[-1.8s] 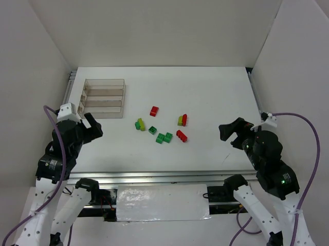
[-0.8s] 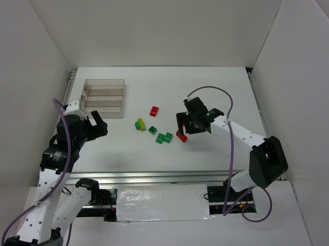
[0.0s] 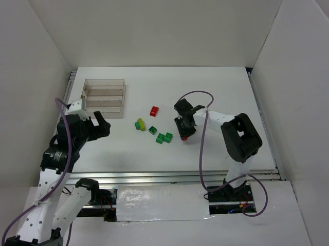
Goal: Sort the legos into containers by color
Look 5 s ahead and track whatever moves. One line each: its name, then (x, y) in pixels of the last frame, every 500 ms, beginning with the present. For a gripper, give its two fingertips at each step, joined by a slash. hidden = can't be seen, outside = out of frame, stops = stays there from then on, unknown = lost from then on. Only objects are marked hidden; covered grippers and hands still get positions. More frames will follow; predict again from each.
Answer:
long red lego brick: (183, 135) (168, 140) (154, 145) (144, 125) (128, 100) (116, 92) (109, 88) stops
robot's left gripper: (91, 127)/(109, 124) (123, 125)/(134, 127) (149, 133)/(152, 141) (151, 136)/(152, 139) (121, 93)/(126, 91) (103, 77)/(107, 74) (96, 76)/(107, 69) (130, 78)/(144, 78) (151, 104)/(164, 108) (153, 111)/(157, 112) (124, 82)/(129, 81)
robot's right gripper: (182, 138)/(186, 137) (165, 140)/(167, 138) (152, 152)/(152, 149) (149, 148)/(148, 145) (161, 131)/(170, 128) (168, 138)/(178, 134) (169, 140)/(179, 135) (171, 140)/(182, 135) (175, 143)/(186, 137) (174, 145)/(185, 139) (173, 145)/(184, 139)

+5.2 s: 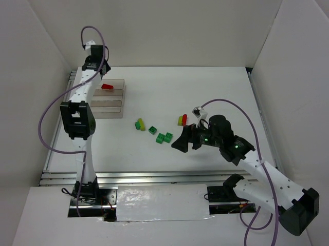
curved red lego brick: (185, 120) (185, 120) (185, 120) (185, 120) (184, 122) (171, 129) hidden (163, 131) (167, 139) (167, 141) (167, 144)
small lime lego brick: (180, 121) (180, 121) (180, 121) (180, 121) (180, 123) (169, 132) (161, 138) hidden (164, 146) (164, 149) (165, 151)
robot's left gripper: (101, 71)/(106, 69) (101, 83)/(113, 78) (100, 89)/(114, 82) (126, 111)/(143, 108) (123, 129)/(140, 127) (148, 122)/(162, 120) (164, 134)/(172, 133) (164, 134)/(169, 133) (167, 137)/(169, 140) (169, 143)/(169, 147) (170, 138)/(171, 148)
robot's right gripper: (172, 145)/(183, 140) (171, 146)/(182, 141) (174, 135)/(190, 135) (175, 120)/(191, 122) (179, 122)/(187, 123) (161, 139)/(167, 133) (159, 141)/(165, 135) (157, 141)/(167, 131) (170, 151)/(173, 136) (170, 152)/(170, 143) (169, 149)/(170, 144)

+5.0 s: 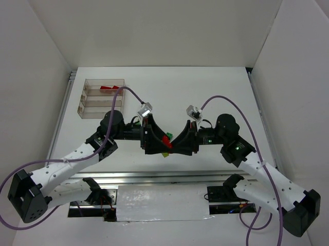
curved red lego brick: (167, 144) (170, 138) (180, 128) (185, 122) (185, 122) (170, 114) (129, 82) (120, 79) (116, 79) (111, 88) (110, 92)
small lime lego brick: (164, 152) (166, 141) (166, 136) hidden hidden (107, 104) stops
robot's left gripper: (170, 139)/(170, 149) (169, 138)/(170, 147) (163, 134)/(164, 137) (115, 103)/(120, 100) (104, 95)/(109, 91) (99, 100)/(109, 89) (80, 95)/(94, 84) (89, 124)/(105, 117) (92, 123)/(107, 118) (93, 123)/(109, 118) (96, 125)/(112, 119)
robot's right gripper: (169, 149)/(169, 144) (172, 141)/(173, 136) (186, 128)/(189, 124) (188, 123)/(191, 121) (184, 127)/(188, 125) (175, 126)/(179, 124) (127, 82)/(132, 82) (118, 84)/(122, 85) (113, 82)/(117, 83) (112, 85)/(122, 87) (140, 77)/(156, 80)

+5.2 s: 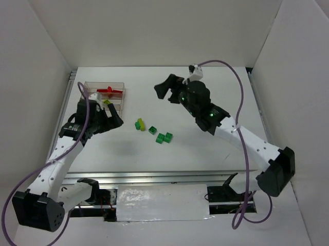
small green lego brick: (153, 130) hidden (153, 130) (153, 130) (153, 130) (152, 131) hidden (99, 110) (110, 113) stops
robot's left gripper: (107, 127)/(123, 122) (143, 132)/(158, 132) (152, 129)/(164, 132) (147, 124)/(159, 128) (149, 126)/(157, 128) (151, 127)/(157, 128) (119, 102)/(125, 100) (95, 108)/(100, 104) (93, 111)/(106, 101) (153, 125)/(170, 127) (153, 138)/(167, 143)
robot's right gripper: (156, 87)/(171, 90) (187, 121)/(204, 126) (191, 125)/(208, 129) (186, 128)/(203, 131) (185, 129)/(202, 131) (185, 129)/(202, 131) (185, 129)/(202, 130) (184, 130)/(201, 131) (183, 131)/(200, 132) (193, 125)/(210, 128) (190, 128)/(207, 130)

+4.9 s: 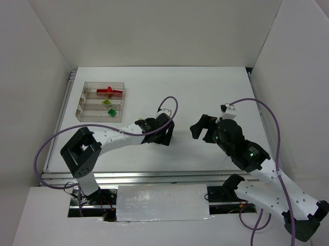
green lego brick: hidden (168, 137) (168, 137) (168, 137) (168, 137) (168, 137) hidden hidden hidden (102, 113) (101, 115)
robot's left gripper: (152, 137)/(166, 141) (153, 138)/(164, 142) (152, 138)/(158, 140) (116, 113)/(122, 110) (102, 112)/(115, 105) (131, 113)/(148, 111) (160, 135)/(175, 140) (156, 132)/(162, 133) (95, 110)/(100, 106) (94, 114)/(107, 104) (126, 120)/(141, 116)
robot's right gripper: (192, 127)/(209, 129) (190, 129)/(206, 131) (189, 129)/(206, 131) (186, 130)/(202, 131) (182, 131)/(198, 132) (186, 129)/(203, 130) (194, 126)/(210, 129) (193, 127)/(210, 129) (187, 130)/(203, 131) (183, 131)/(199, 132) (179, 133)/(195, 133)

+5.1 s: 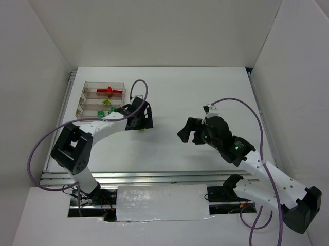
long lime lego brick: (141, 125) hidden hidden hidden (170, 139) (171, 140) (174, 142) (182, 151) (182, 155) (181, 155) (179, 155)
rounded green lego brick: hidden hidden hidden hidden (166, 137) hidden (169, 139) (178, 149) (176, 151) (166, 137) (159, 127)
robot's left gripper: (134, 127)/(149, 126) (132, 132)/(146, 131) (140, 127)/(144, 127) (147, 133)/(151, 134) (164, 141)/(167, 144) (167, 141)/(170, 144) (162, 132)/(174, 144) (170, 142)/(175, 158) (177, 152)/(179, 161) (172, 147)/(173, 153) (138, 106)/(144, 106)
robot's right gripper: (179, 133)/(194, 133) (179, 134)/(194, 135) (178, 135)/(193, 135) (185, 123)/(198, 127) (170, 130)/(180, 132) (168, 133)/(172, 134) (173, 133)/(176, 132) (181, 151)/(180, 145) (179, 156)/(178, 149) (178, 155)/(177, 148) (176, 145)/(177, 139)

